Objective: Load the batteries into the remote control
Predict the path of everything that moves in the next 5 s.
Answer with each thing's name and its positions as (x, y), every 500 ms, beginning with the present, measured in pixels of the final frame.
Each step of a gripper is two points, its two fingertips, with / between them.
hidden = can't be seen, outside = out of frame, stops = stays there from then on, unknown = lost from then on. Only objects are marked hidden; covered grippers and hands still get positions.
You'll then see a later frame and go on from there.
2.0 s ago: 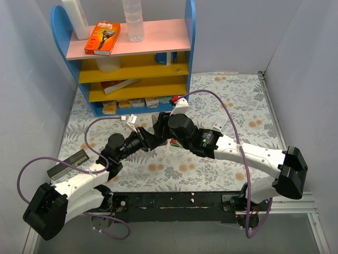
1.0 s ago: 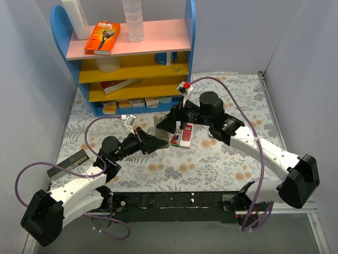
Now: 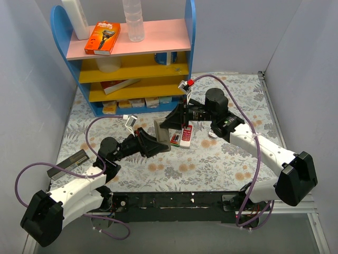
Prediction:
grey remote with orange screen: (162, 135) (175, 130) hidden (249, 145) (242, 145) (237, 145) stops
robot's left gripper: (167, 142)/(168, 145) (151, 135)/(162, 135) (118, 128)/(137, 126) (110, 131)/(130, 129) (109, 131)/(129, 129) (110, 131)/(130, 129) (112, 131)/(132, 129) (116, 132)/(136, 130) (124, 134)/(142, 131) (128, 141)/(146, 137) (131, 143)/(149, 139)
robot's right gripper: (160, 124)/(161, 121) (189, 116)/(193, 113) (246, 128)/(251, 128) (245, 135)/(250, 135) (240, 136)/(246, 136) (230, 132)/(247, 133) (233, 112)/(251, 116) (225, 120)/(242, 120) (218, 130)/(233, 133) (214, 128)/(230, 134) (210, 128)/(223, 132)

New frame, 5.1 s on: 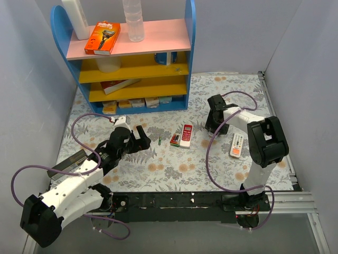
white remote control: (218, 127) (201, 124) (183, 122) (169, 128) (166, 130) (164, 135) (163, 140) (164, 140) stops
robot's left gripper: (132, 144)/(150, 140) (144, 139)/(160, 137) (160, 124)/(170, 126) (169, 119)/(173, 124) (170, 124)/(171, 126) (161, 127)/(168, 129) (162, 134)/(169, 139) (161, 136)/(168, 140) (154, 137)/(165, 145) (164, 140)/(167, 147) (167, 143)/(168, 148)
robot's right gripper: (210, 130)/(221, 133) (207, 132)/(215, 134) (181, 133)/(185, 131) (169, 139)/(169, 136) (168, 141)/(167, 136) (167, 123)/(175, 118) (159, 128)/(170, 126) (160, 132)/(162, 132) (170, 124)/(172, 124) (169, 129)/(170, 128) (167, 131)/(167, 129)

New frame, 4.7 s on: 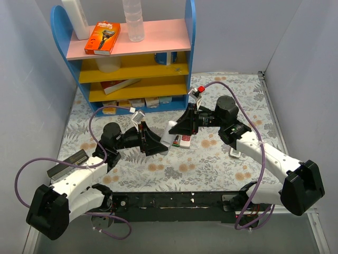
white remote control: (167, 138) (166, 139) (164, 139) (161, 139) (160, 139) (160, 139) (160, 140) (160, 141) (160, 147) (162, 154) (160, 156)
white battery cover: (171, 127) (169, 128) (166, 128) (163, 128) (162, 129) (162, 129) (162, 129) (162, 130) (166, 137) (171, 146) (174, 151)
robot's left gripper: (165, 142)/(168, 148) (168, 145)/(168, 148) (166, 146)/(167, 147) (163, 147)/(165, 147) (163, 146)/(164, 147) (162, 147)/(164, 147) (162, 146)/(164, 146) (162, 147)/(164, 148) (163, 157)/(165, 157) (163, 164)/(165, 164) (161, 159)/(164, 160)
robot's right gripper: (169, 130)/(169, 128) (167, 131)/(167, 129) (170, 132)/(174, 122) (168, 138)/(170, 121) (163, 139)/(165, 123) (162, 139)/(163, 123) (162, 137)/(163, 125) (162, 134)/(163, 126) (167, 139)/(167, 138) (170, 147)/(170, 147) (173, 155)/(173, 154)

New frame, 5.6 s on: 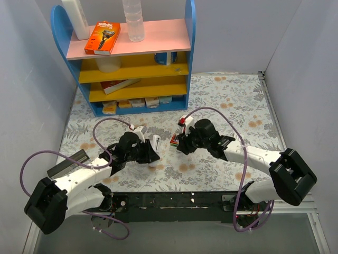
white remote control: (155, 151) (148, 149) (140, 149) stops
robot's left gripper: (156, 157)/(159, 157) (150, 152)/(153, 152) (143, 154)/(146, 153) stops
robot's right gripper: (177, 148)/(182, 142) (177, 136)/(183, 132) (157, 139)/(164, 135) (162, 146)/(169, 142) (169, 146)/(175, 142) (170, 147)/(173, 144) (174, 141)/(178, 138) (180, 135)/(181, 135) (184, 139)/(186, 138) (181, 139)/(185, 138) (172, 145)/(176, 142)

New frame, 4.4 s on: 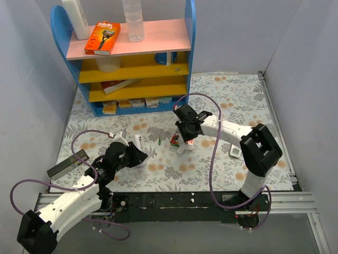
white remote control: (140, 150) (140, 150) (140, 150) (141, 149) (142, 148) (144, 146) (148, 145) (151, 143) (153, 140) stops
green battery: (174, 145) (174, 145) hidden hidden hidden (171, 148) (169, 142) (163, 138) (158, 135) (154, 133) (153, 131)
robot's left gripper: (143, 156)/(146, 155) (143, 156)/(146, 154) (143, 156)/(146, 154) (143, 156)/(146, 155) (144, 154)/(147, 153) (147, 152)/(150, 152) (152, 151)/(154, 151) (157, 147)/(159, 147) (159, 144)/(161, 144) stops
robot's right gripper: (184, 140)/(187, 138) (173, 143)/(177, 140) (172, 146)/(175, 143) (171, 150)/(173, 147) (173, 152)/(175, 148) (175, 151)/(175, 151) (172, 142)/(172, 142) (162, 140)/(163, 139) (157, 143)/(158, 143) (154, 139)/(155, 139) (153, 136)/(154, 136)

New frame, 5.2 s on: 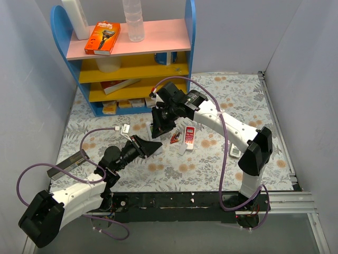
robot's right gripper: (153, 136)/(154, 136) (152, 135)/(154, 135) (148, 134)/(154, 132) (148, 129)/(157, 127) (162, 136)/(164, 125) (157, 136)/(157, 128) (155, 138)/(154, 132) (154, 139)/(153, 134) (153, 139)/(153, 134) (155, 137)/(155, 132) (155, 136)/(155, 131)

